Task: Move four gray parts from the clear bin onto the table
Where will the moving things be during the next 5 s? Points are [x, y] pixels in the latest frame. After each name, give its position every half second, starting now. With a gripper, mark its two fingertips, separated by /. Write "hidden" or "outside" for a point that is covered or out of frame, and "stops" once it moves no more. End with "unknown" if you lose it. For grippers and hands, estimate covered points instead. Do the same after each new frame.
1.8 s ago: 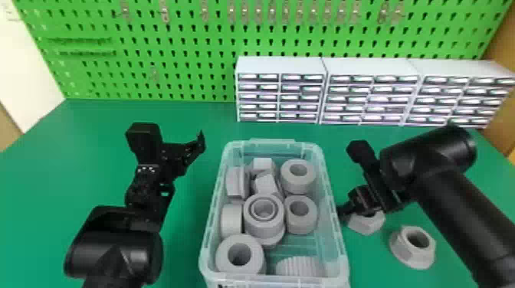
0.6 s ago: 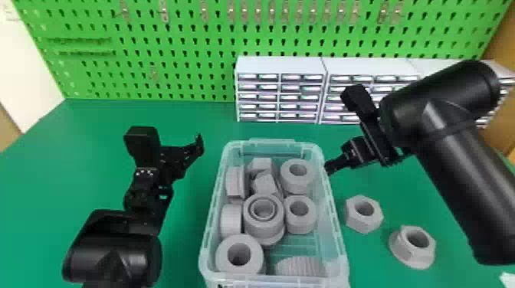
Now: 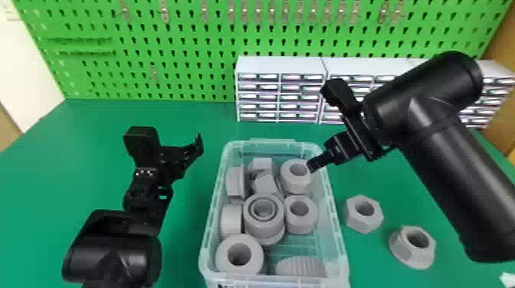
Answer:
gray bearing with concentric rings: [264, 216] [264, 216] [264, 216] [264, 216] [264, 216] [264, 216] [264, 216] [264, 216] [264, 216] [266, 212] [269, 205]
robot's right gripper: [310, 168]/[331, 160] [295, 170]/[315, 159] [279, 176]/[300, 162] [270, 185]/[291, 171] [273, 195]/[293, 183] [269, 199]/[289, 188] [265, 201]/[285, 190] [264, 206]/[284, 195] [264, 210]/[283, 198] [270, 208]/[277, 204] [274, 206]/[281, 203]

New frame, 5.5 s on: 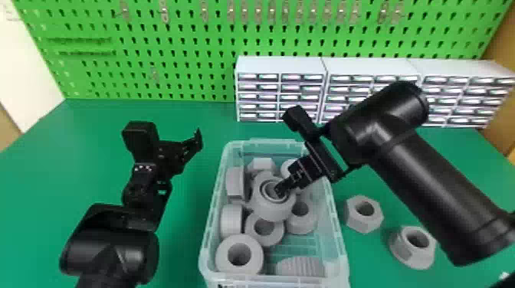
gray bearing with concentric rings: [273, 199] [283, 184] [295, 172] [315, 166] [332, 163] [337, 164] [357, 162] [383, 167] [413, 180] [428, 192] [439, 204]
robot's left gripper: [158, 127]/[199, 130] [158, 128]/[199, 130] [158, 129]/[199, 131] [159, 131]/[200, 133] [159, 132]/[200, 134] [160, 132]/[200, 134] [162, 131]/[203, 133] [163, 132]/[204, 134] [166, 134]/[207, 136] stops
robot's right gripper: [277, 191]/[284, 188] [284, 174]/[291, 171] [299, 166]/[306, 163] [321, 159]/[329, 157] [339, 159]/[347, 158] [343, 159]/[351, 158] [365, 158]/[374, 157] [391, 164]/[401, 164] [423, 178]/[433, 180] [442, 193]/[453, 195] [447, 207]/[457, 209]

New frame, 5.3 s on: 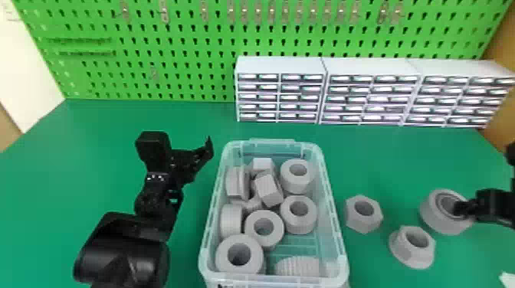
gray bearing with concentric rings: [446, 212] [455, 226] [459, 233] [461, 238] [457, 239] stops
robot's right gripper: [457, 212]/[468, 215] [467, 226]/[479, 229] [470, 233]/[482, 237] [471, 238]/[483, 242] [467, 238]/[487, 245] [459, 219]/[481, 226] [428, 175]/[452, 178] [384, 150]/[412, 150] [348, 133]/[383, 128] [310, 134]/[343, 123] [293, 143]/[323, 130]

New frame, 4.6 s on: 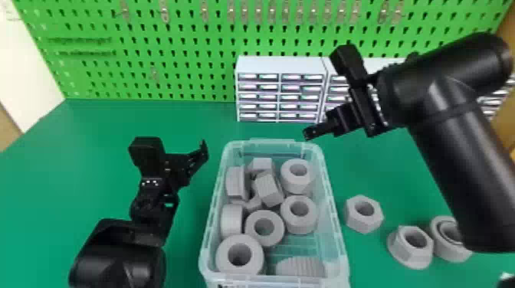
robot's left gripper: [164, 140]/[205, 141] [165, 139]/[205, 140] [165, 137]/[205, 138] [165, 135]/[205, 137] [165, 133]/[205, 135] [164, 133]/[205, 134] [165, 130]/[206, 132] [167, 129]/[208, 130] stops
robot's right gripper: [306, 135]/[338, 123] [292, 146]/[321, 133] [285, 162]/[312, 147] [287, 172]/[313, 155] [279, 172]/[302, 152] [279, 179]/[300, 156] [280, 186]/[300, 163] [281, 189]/[301, 165] [281, 194]/[301, 171] [285, 193]/[297, 180] [290, 191]/[295, 186]

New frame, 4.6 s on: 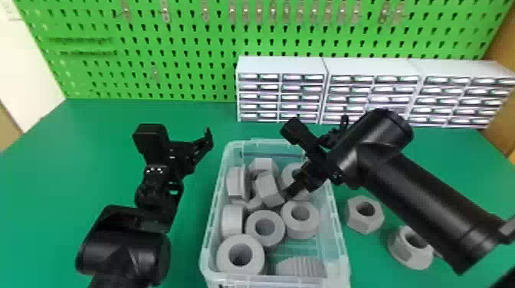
gray nut with round top: [299, 180] [301, 180] [299, 173] [294, 164] [303, 154] [315, 143] [339, 136] [364, 139] [382, 152] [398, 166] [414, 181]
robot's left gripper: [169, 127]/[209, 128] [168, 129]/[209, 130] [168, 130]/[209, 131] [168, 129]/[208, 131] [167, 132]/[207, 133] [167, 133]/[208, 135] [168, 135]/[208, 136] [168, 137]/[209, 138] [170, 137]/[210, 139] [172, 136]/[212, 138] [174, 137]/[214, 139]
robot's right gripper: [287, 193]/[296, 182] [290, 191]/[295, 186] [288, 181]/[294, 176] [279, 172]/[284, 167] [284, 161]/[290, 157] [299, 149]/[306, 145] [324, 140]/[331, 137] [348, 142]/[356, 139] [367, 152]/[375, 150] [383, 167]/[391, 166] [394, 182]/[402, 181]

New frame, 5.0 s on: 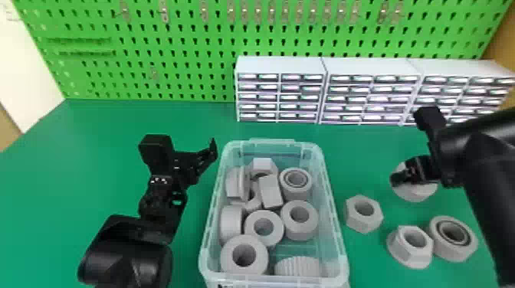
gray nut with round top: [414, 181] [410, 194] [404, 198] [405, 201] [407, 204] [406, 207] [406, 210] stops
robot's right gripper: [394, 182]/[402, 181] [392, 197]/[400, 196] [384, 199]/[392, 199] [384, 202]/[392, 201] [387, 206]/[395, 205] [388, 208]/[397, 207] [386, 210]/[402, 208] [384, 201]/[401, 200] [377, 169]/[394, 167] [368, 136]/[385, 133] [352, 100]/[369, 95]

